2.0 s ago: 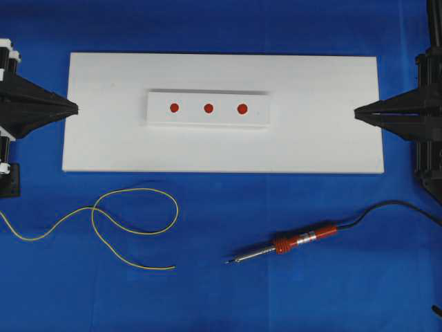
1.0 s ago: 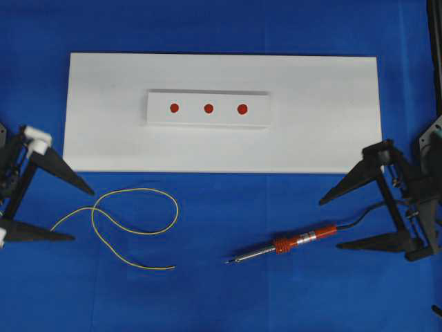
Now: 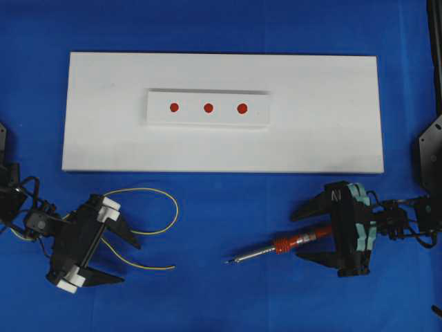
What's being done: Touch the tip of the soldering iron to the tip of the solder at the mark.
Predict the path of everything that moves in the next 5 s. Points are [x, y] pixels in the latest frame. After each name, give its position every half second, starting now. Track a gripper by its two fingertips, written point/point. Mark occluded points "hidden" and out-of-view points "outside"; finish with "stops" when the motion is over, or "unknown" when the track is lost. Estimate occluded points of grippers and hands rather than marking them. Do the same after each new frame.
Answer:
red-handled soldering iron: [286, 244] [286, 243] [286, 241] [293, 239] [298, 219] [292, 167] [288, 118] [286, 111] [286, 107] [284, 107] [279, 107]
yellow solder wire: [107, 224] [107, 224] [107, 224] [107, 221] [105, 212] [104, 193] [101, 174] [99, 169] [97, 166] stops
robot's left gripper: [137, 247]/[117, 285] [132, 258]/[125, 273] [133, 263]/[130, 267] [134, 254]/[132, 258] [127, 238]/[126, 243] [151, 170]/[151, 175] [159, 123]/[160, 128] [158, 118]/[158, 122] [144, 119]/[145, 124] stops
robot's right gripper: [300, 256]/[298, 217] [296, 246]/[295, 227] [294, 238]/[294, 232] [306, 246]/[304, 240] [311, 233]/[310, 227] [302, 167]/[302, 161] [295, 117]/[296, 112] [294, 115]/[295, 110] [294, 116]/[296, 111] [293, 116]/[295, 111] [288, 116]/[290, 111]

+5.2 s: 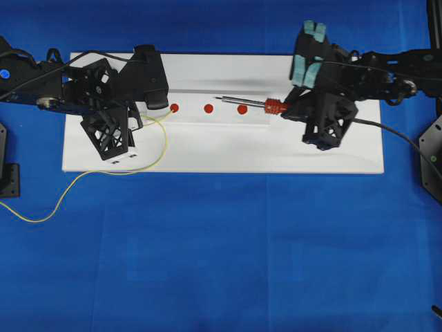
red-handled soldering iron: [276, 107] [256, 107] [237, 108] [231, 109] stops
robot's left gripper: [143, 123]/[144, 127] [143, 123]/[144, 127] [143, 123]/[144, 127] [143, 123]/[144, 127] [142, 123]/[143, 127] [143, 123]/[144, 127] [144, 123]/[145, 127] [144, 122]/[145, 126] [144, 122]/[145, 126] [144, 122]/[145, 126] [125, 118]/[126, 122]
robot's right gripper: [284, 115]/[285, 110] [253, 115]/[254, 110] [241, 116]/[242, 111] stops

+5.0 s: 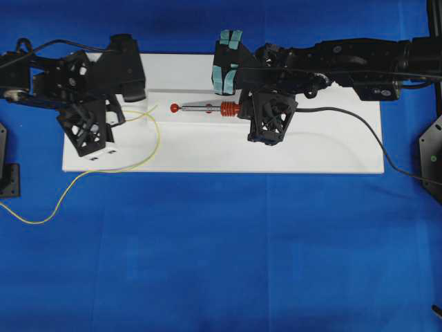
red-handled soldering iron: [231, 109] [247, 101] [268, 101] [272, 102] [276, 103] [275, 104] [268, 108] [268, 109] stops
yellow solder wire: [90, 165] [90, 165] [92, 164] [101, 161] [108, 159] stops
robot's left gripper: [125, 118]/[126, 122] [124, 118]/[125, 122] [124, 118]/[125, 122] [160, 112]/[161, 116] [184, 116]/[185, 120] [183, 118]/[184, 122] [182, 118]/[183, 123] [182, 119]/[183, 123] stops
robot's right gripper: [239, 115]/[240, 110] [244, 108]/[245, 102] [280, 110]/[281, 104] [282, 110]/[283, 104] [285, 112]/[286, 107] [284, 111]/[285, 106] [276, 115]/[278, 110] [276, 120]/[278, 115] stops

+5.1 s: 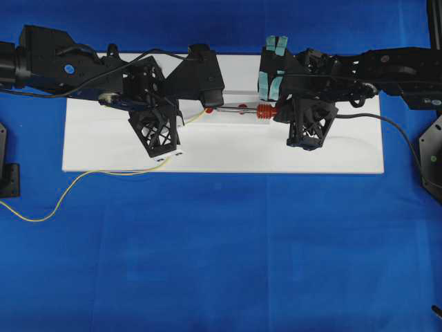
red-handled soldering iron: [267, 111] [267, 111] [267, 111] [267, 111] [281, 110] [295, 109] [309, 109] [310, 109] [311, 109] [311, 113] [302, 113]
yellow solder wire: [109, 160] [109, 160] [109, 160] [100, 162] [98, 163] [96, 164] [100, 162] [113, 159] [122, 156] stops
robot's left gripper: [181, 122]/[182, 127] [181, 122]/[182, 127] [181, 122]/[182, 127] [155, 117]/[156, 122] [147, 116]/[148, 120] [145, 116]/[146, 121] [156, 114]/[157, 119] [202, 119]/[203, 124] [217, 121]/[218, 125] stops
robot's right gripper: [276, 119]/[277, 114] [276, 119]/[277, 114] [276, 119]/[277, 114] [276, 119]/[277, 114] [276, 119]/[277, 113] [309, 118]/[310, 113] [317, 118]/[319, 112] [319, 118]/[321, 112] [320, 116]/[322, 111] [321, 120]/[322, 115] [311, 120]/[312, 115]

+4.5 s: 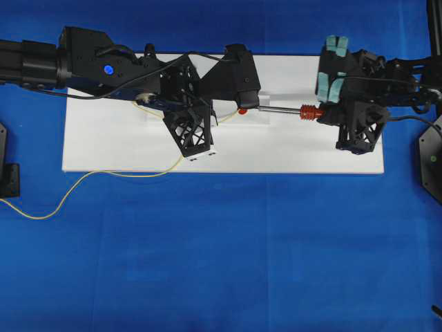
red-handled soldering iron: [311, 113] [301, 113] [301, 113] [301, 112] [301, 112] [301, 112] [301, 112] [301, 112] [301, 112] [300, 111] [310, 105]
yellow solder wire: [122, 156] [122, 156] [122, 156] [123, 156] [123, 156] [123, 156] [123, 156] [123, 156] [123, 156] [110, 161] [105, 163]
robot's left gripper: [215, 121]/[216, 126] [215, 121]/[216, 126] [214, 121]/[215, 126] [216, 121]/[217, 125] [218, 121]/[219, 125] [218, 121]/[219, 125] [218, 121]/[219, 125] [218, 121]/[219, 125] [217, 121]/[218, 125] [181, 115]/[182, 120] [169, 116]/[170, 121]
robot's right gripper: [320, 121]/[322, 115] [311, 120]/[312, 115] [310, 120]/[311, 115] [310, 120]/[311, 114] [310, 119]/[311, 114] [310, 119]/[311, 114] [310, 119]/[311, 114] [310, 119]/[312, 114] [310, 119]/[311, 114] [309, 118]/[310, 113] [312, 114]/[314, 109]

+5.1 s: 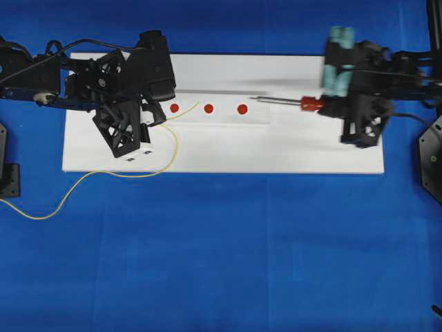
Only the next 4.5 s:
red-handled soldering iron: [311, 104] [333, 100] [324, 146] [302, 211] [288, 232] [281, 238] [275, 243] stops
yellow solder wire: [104, 164] [104, 164] [103, 173] [105, 206] [106, 210] stops
robot's left gripper: [167, 117]/[168, 121] [165, 117]/[166, 121] [164, 166]/[164, 171] [152, 248]/[150, 253] [151, 259]/[150, 264] [155, 251]/[147, 277] [149, 223]/[139, 261] [129, 138]/[121, 183] [67, 85]/[68, 129] [56, 97]/[57, 137]
robot's right gripper: [320, 112]/[321, 107] [342, 110]/[344, 104] [334, 152]/[335, 146] [314, 216]/[313, 210] [297, 240]/[296, 234] [289, 251]/[287, 242] [299, 260]/[290, 217] [332, 168]/[328, 118] [358, 128]/[363, 82] [352, 138]/[356, 98]

